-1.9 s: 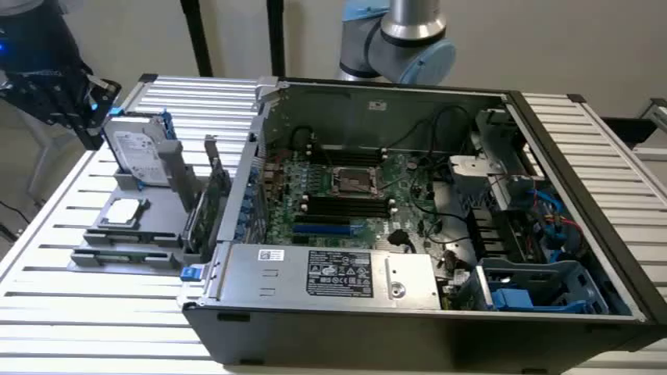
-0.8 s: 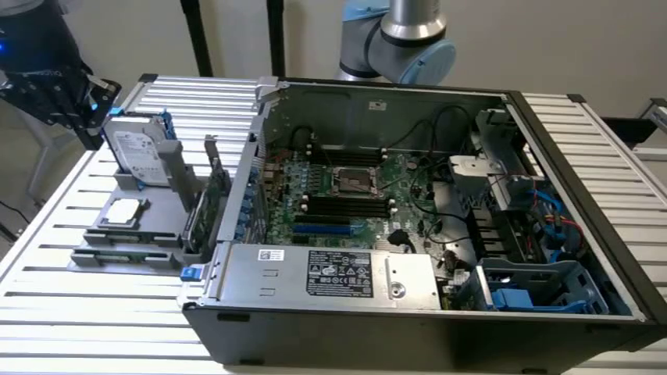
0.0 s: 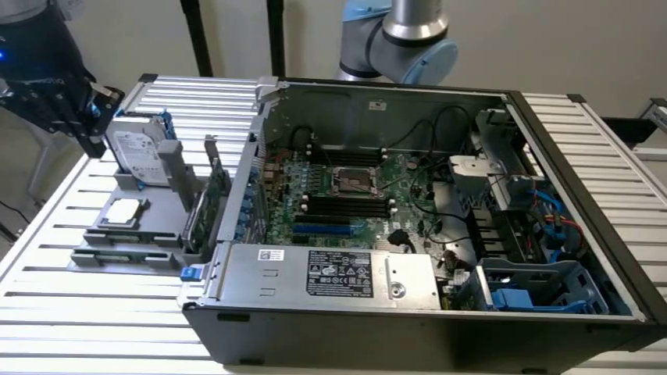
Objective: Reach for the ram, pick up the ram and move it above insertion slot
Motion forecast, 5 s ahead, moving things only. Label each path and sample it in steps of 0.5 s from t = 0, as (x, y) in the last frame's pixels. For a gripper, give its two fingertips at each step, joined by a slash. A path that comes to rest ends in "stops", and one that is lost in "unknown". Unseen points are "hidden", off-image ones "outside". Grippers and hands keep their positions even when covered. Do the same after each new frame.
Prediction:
gripper: (99, 153)/(98, 153) (102, 161)/(101, 161) (105, 170)/(104, 170) (106, 181)/(106, 181) stops

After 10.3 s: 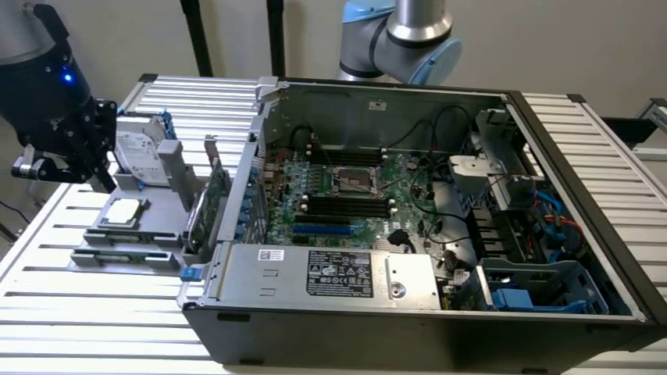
gripper: (106, 189)/(106, 190) (110, 185)/(102, 195) (114, 186)/(102, 202) (115, 191)/(103, 207) (117, 196)/(105, 212) (117, 202)/(105, 217) (117, 207)/(106, 223) (118, 213)/(107, 229) (119, 219)/(108, 235) (119, 224)/(109, 240) (120, 229)/(110, 246)

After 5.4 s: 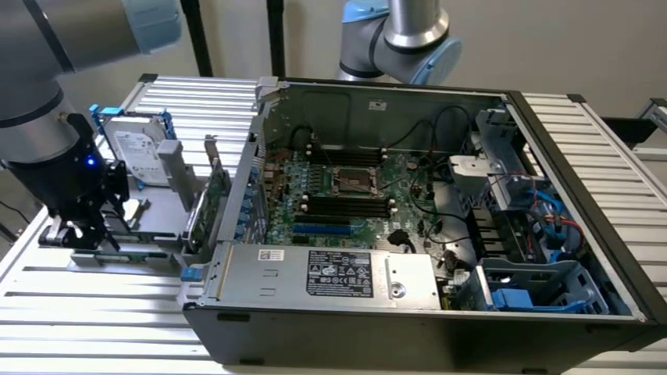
gripper: (122, 233)/(112, 249) (123, 237)/(114, 253) (126, 241)/(117, 257) (128, 244)/(119, 260) (129, 247)/(121, 263) (131, 249)/(123, 265) (129, 249)/(121, 265) (130, 250)/(122, 265) stops

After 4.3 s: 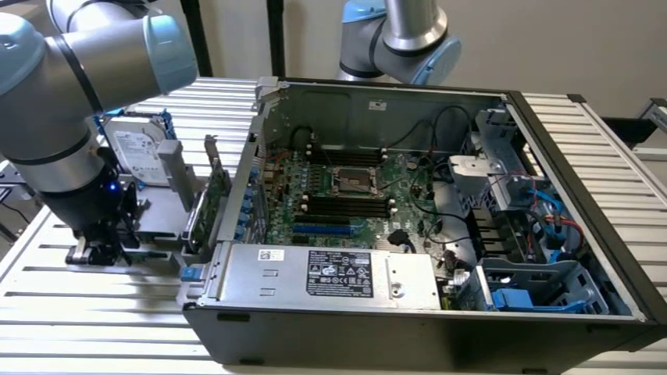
green RAM stick: (125, 257) (125, 257) (125, 257) (125, 257) (125, 256) (124, 255) (122, 252) (120, 248) (115, 240) (108, 231) (106, 221)
gripper: (131, 249)/(124, 264) (131, 249)/(124, 264) (128, 254)/(127, 258) (128, 255)/(127, 257) (128, 255)/(127, 257) (127, 254)/(126, 256) (126, 252)/(125, 255) (123, 248)/(122, 251) (118, 241)/(117, 243) (112, 231)/(111, 233) (111, 221)/(109, 223)

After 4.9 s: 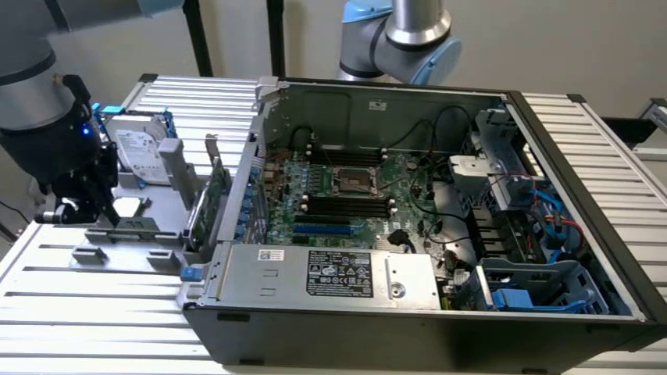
green RAM stick: (105, 224) (109, 211) (111, 199) (113, 189) (121, 175) (137, 168) (157, 165) (177, 165) (196, 165) (215, 165) (235, 165)
gripper: (110, 223)/(109, 225) (112, 212)/(111, 215) (114, 201)/(113, 203) (119, 189)/(117, 191) (126, 175)/(125, 178) (140, 167)/(138, 169) (160, 165)/(159, 168) (180, 165)/(179, 167) (200, 164)/(199, 167) (219, 164)/(219, 167) (239, 164)/(239, 167)

